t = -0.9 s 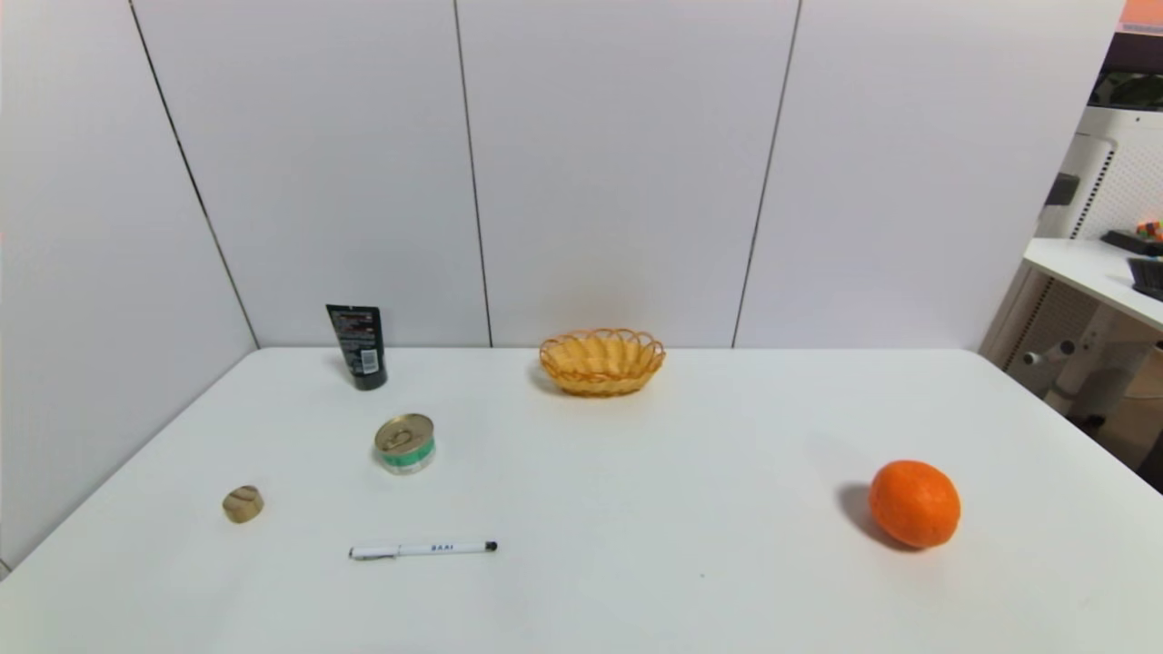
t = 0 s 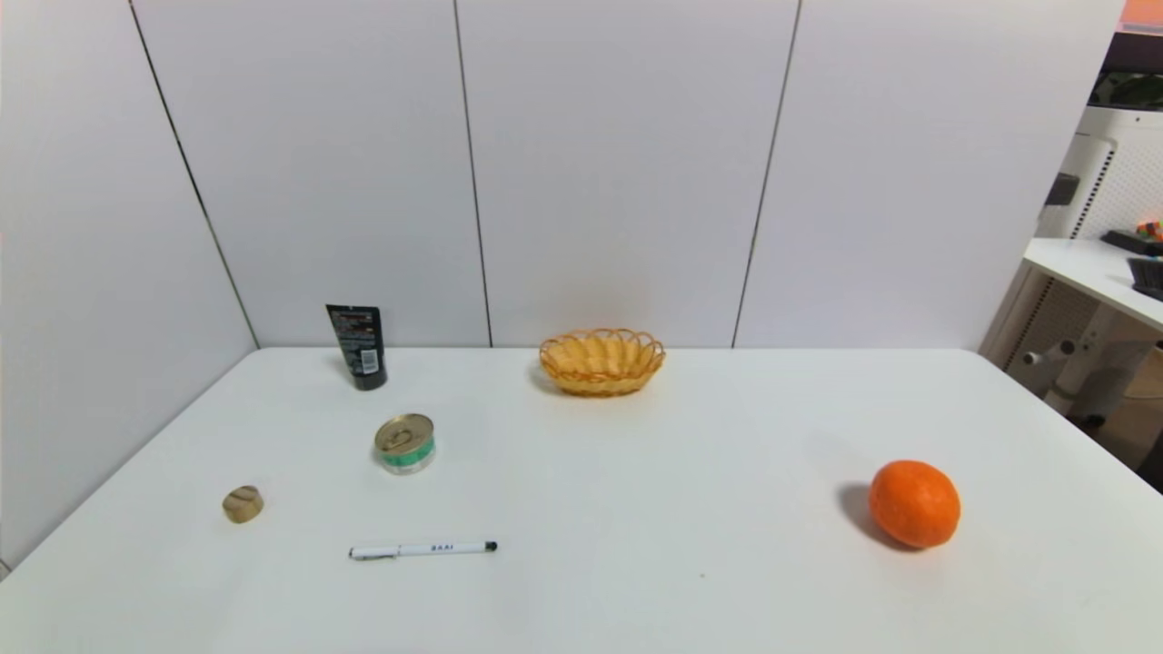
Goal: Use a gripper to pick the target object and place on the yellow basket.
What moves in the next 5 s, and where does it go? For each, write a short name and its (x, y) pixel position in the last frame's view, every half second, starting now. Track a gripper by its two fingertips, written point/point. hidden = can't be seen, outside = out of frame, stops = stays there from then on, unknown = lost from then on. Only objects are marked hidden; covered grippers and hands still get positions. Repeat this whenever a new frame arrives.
small round wooden block: (242, 503) (242, 503) (242, 503) (242, 503) (242, 503) (242, 503) (242, 503) (242, 503) (242, 503) (241, 502) (237, 448)
robot's left gripper: outside outside/(19, 613) outside (29, 210)/(164, 220) (149, 326)/(256, 338) (165, 425)/(263, 431) (176, 470)/(270, 470) (183, 485)/(275, 485) (190, 497)/(271, 497) (221, 493)/(247, 493) (219, 460)/(245, 460)

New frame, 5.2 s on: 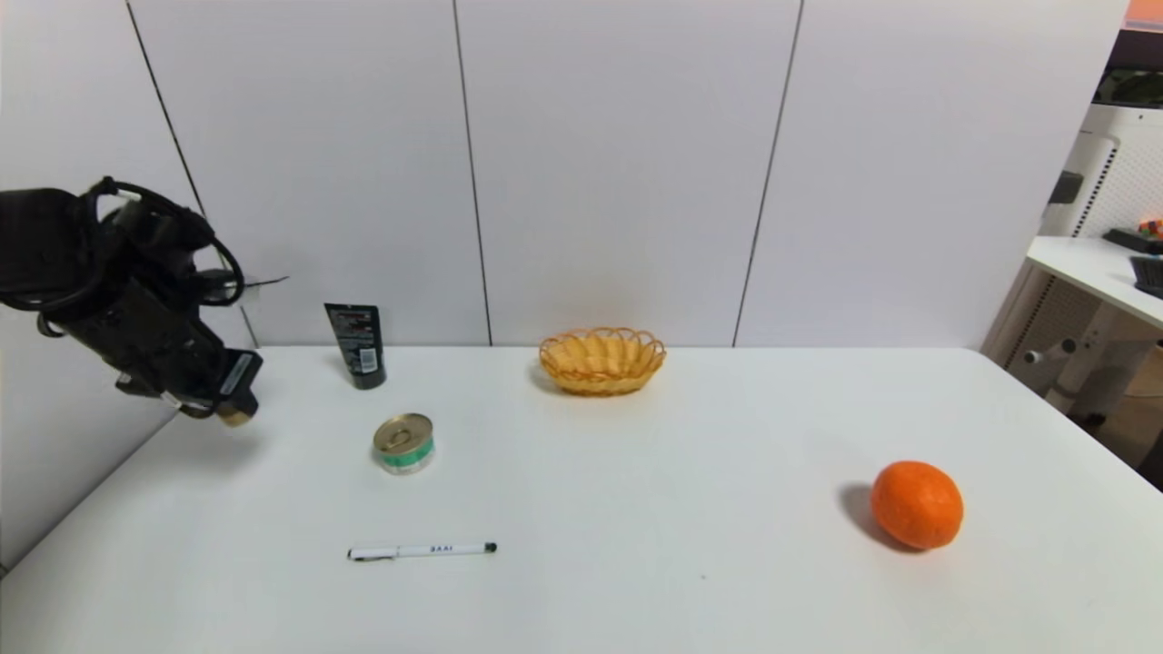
small round wooden block: (234, 409) (396, 243) (548, 271) (588, 304) (586, 333) (585, 363) stops
robot's left gripper: (217, 395)/(241, 398) (377, 215)/(394, 226) (556, 238)/(571, 249) (600, 284)/(614, 294) (602, 308)/(615, 318) (594, 306)/(621, 326) (575, 253)/(620, 283) (360, 90)/(448, 126) outside/(120, 230) outside/(86, 632) (30, 650)/outside

